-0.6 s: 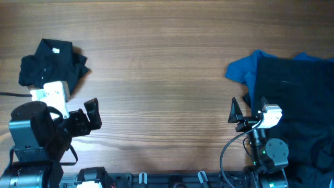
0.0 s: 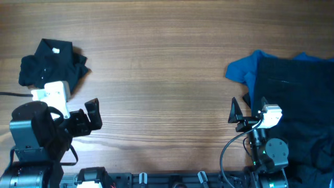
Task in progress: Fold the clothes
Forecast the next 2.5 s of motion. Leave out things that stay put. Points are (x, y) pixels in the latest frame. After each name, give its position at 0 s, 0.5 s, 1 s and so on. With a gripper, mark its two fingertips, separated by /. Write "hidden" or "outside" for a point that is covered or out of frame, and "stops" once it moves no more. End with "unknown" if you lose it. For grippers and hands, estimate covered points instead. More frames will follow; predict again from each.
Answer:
robot's left gripper: (61, 105)/(95, 100) (71, 93)/(103, 92) (85, 100)/(112, 99) stops

